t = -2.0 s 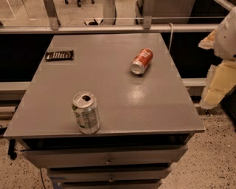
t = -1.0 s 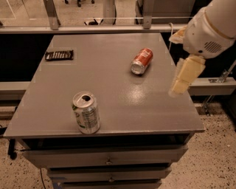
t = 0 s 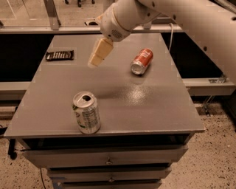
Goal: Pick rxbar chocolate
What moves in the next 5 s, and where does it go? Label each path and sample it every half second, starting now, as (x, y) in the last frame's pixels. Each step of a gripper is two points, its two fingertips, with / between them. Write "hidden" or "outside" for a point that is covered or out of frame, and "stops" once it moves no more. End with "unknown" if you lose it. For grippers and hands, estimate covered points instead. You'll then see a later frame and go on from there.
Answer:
robot gripper: (91, 66)/(95, 20) (87, 66)/(93, 21) (78, 63)/(87, 21) (65, 61)/(79, 26) (59, 63)/(75, 33) (58, 65)/(73, 39) (59, 68)/(72, 44) (58, 66)/(68, 47) (58, 64)/(64, 52) (58, 62)/(61, 55) (58, 61)/(61, 56)

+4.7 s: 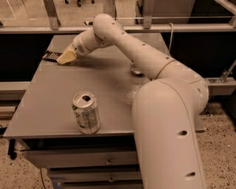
black chocolate rxbar: (57, 58) (57, 58) (58, 54) (62, 45) (69, 26) (77, 38) (86, 49) (98, 62) (107, 75) (112, 88) (114, 98)
robot gripper: (58, 61)/(61, 56) (58, 61)/(61, 56) (60, 58)/(62, 52) (65, 49)/(67, 42) (72, 31)/(75, 21) (81, 42)/(84, 32) (90, 54)/(93, 43) (104, 67)/(107, 55) (114, 79)/(117, 68) (120, 91)/(121, 79) (123, 102)/(124, 88)

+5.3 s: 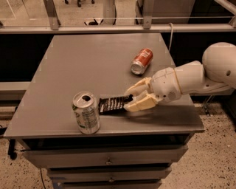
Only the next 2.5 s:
black chocolate rxbar: (116, 104) (115, 108) stops
robot gripper: (125, 107)/(126, 94) (125, 111)/(124, 97) (127, 116)/(125, 93) (130, 121)/(125, 85) (139, 118)/(136, 72) (147, 113)/(145, 63)

